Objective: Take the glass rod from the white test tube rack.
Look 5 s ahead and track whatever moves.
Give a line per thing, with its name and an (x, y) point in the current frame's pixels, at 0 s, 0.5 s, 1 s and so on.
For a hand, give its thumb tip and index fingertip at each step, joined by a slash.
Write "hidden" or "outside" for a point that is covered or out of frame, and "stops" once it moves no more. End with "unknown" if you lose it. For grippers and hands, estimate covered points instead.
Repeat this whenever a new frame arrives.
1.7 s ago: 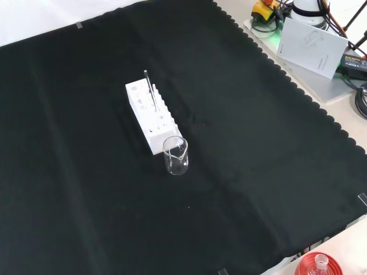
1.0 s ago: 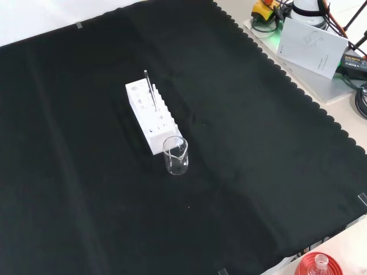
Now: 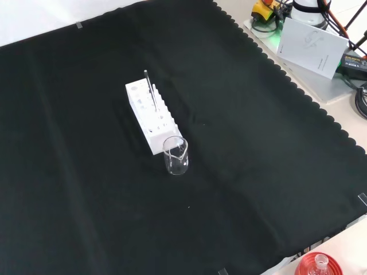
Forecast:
white robot hand: outside outside outside outside outside outside outside (174, 14)/(145, 11) (171, 31)/(144, 29) (172, 43)/(146, 43) (168, 55)/(143, 58)

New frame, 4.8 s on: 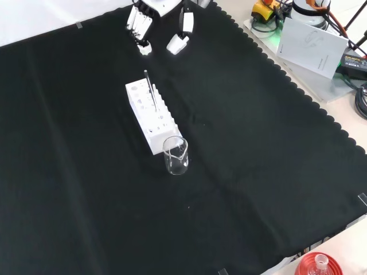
glass rod: (153, 98) (153, 98) (153, 98) (153, 98) (153, 98) (153, 98) (153, 98) (153, 98) (153, 98) (153, 96) (155, 84)
white robot hand: (171, 50)/(146, 53) (163, 63)/(138, 66) (154, 75)/(131, 78) (151, 77)/(128, 81) (152, 73)/(131, 77) (154, 80)/(132, 83) (155, 80)/(134, 83) (154, 79)/(139, 82) (153, 84)/(145, 85) (153, 80)/(144, 81) (157, 65)/(149, 66)

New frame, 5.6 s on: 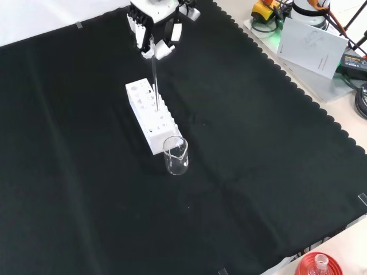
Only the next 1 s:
glass rod: (155, 75) (154, 68) (155, 62)
white robot hand: (158, 56)/(149, 56) (159, 45)/(151, 45) (161, 38)/(152, 37)

